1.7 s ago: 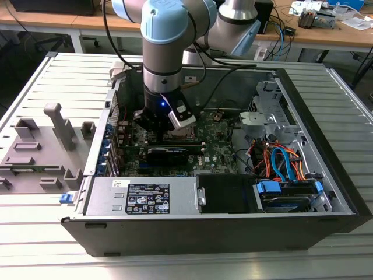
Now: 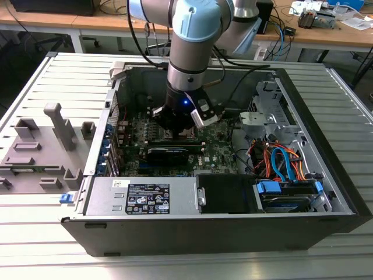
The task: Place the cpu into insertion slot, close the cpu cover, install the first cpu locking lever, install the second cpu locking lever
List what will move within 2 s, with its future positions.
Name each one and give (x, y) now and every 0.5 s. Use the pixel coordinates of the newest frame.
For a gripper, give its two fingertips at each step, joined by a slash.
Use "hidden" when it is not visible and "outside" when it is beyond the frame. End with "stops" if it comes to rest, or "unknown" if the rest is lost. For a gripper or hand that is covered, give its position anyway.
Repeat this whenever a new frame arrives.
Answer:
gripper: (174, 138)/(174, 138) (181, 138)/(181, 138) (182, 135)/(182, 135) (183, 129)/(183, 129) (183, 127)/(183, 127)

